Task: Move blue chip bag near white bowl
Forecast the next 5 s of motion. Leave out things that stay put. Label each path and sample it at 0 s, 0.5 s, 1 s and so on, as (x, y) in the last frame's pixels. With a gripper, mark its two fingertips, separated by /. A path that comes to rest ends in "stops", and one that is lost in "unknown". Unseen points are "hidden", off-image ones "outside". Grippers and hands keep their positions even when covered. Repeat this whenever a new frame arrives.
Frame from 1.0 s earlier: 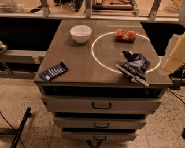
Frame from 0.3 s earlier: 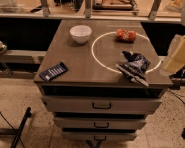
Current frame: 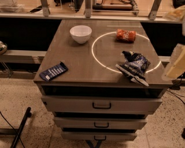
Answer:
blue chip bag: (134, 67) (134, 67) (134, 67) (134, 67) (134, 67) (134, 65) (135, 60) (136, 54) (133, 43) (117, 40) (106, 42)
robot gripper: (164, 17)/(164, 79) (146, 29)/(154, 84) (128, 40)/(142, 88) (127, 49)/(137, 85) (127, 58)/(132, 82) (127, 62)/(129, 78) (128, 56)/(131, 70) (130, 51)/(132, 63) (127, 41)/(129, 52) (111, 39)/(114, 49) (101, 40)/(104, 50)

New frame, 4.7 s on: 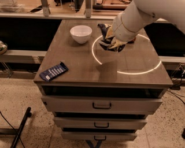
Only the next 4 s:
blue chip bag: (111, 39) (103, 43) (95, 46) (89, 49) (87, 50) (87, 50) (91, 50) (91, 49) (92, 49)
robot gripper: (106, 38)/(109, 48) (98, 42)/(101, 51) (90, 45)/(94, 55) (84, 48)/(88, 57) (82, 50)/(87, 58) (81, 47)/(90, 59) (83, 37)/(101, 61) (96, 27)/(114, 63) (122, 25)/(131, 66)

